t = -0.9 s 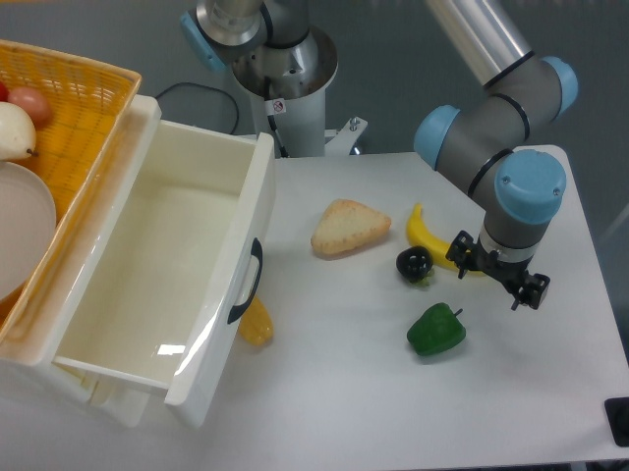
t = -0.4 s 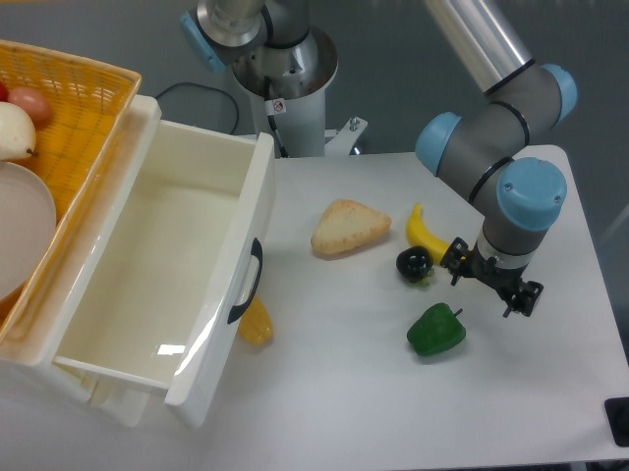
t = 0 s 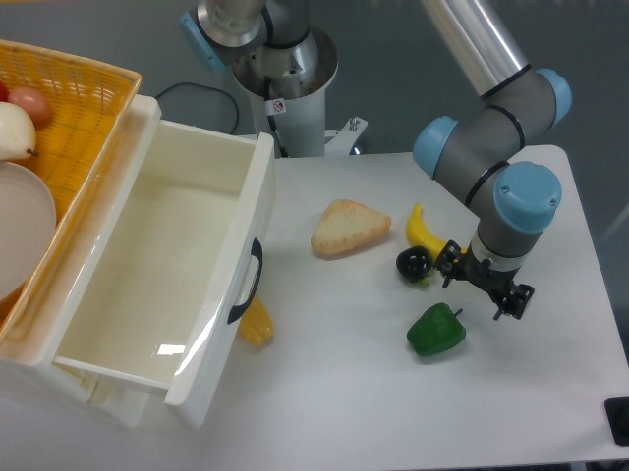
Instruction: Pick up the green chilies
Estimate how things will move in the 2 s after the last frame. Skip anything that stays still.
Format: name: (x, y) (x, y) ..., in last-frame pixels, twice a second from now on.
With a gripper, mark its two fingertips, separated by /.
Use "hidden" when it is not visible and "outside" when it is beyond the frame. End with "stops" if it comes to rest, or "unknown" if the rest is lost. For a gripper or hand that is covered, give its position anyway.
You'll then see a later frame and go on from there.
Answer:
gripper: (494, 313)/(447, 284) (494, 315)/(450, 283) (477, 337)/(436, 301) (462, 340)/(424, 302) (447, 334)/(430, 318)

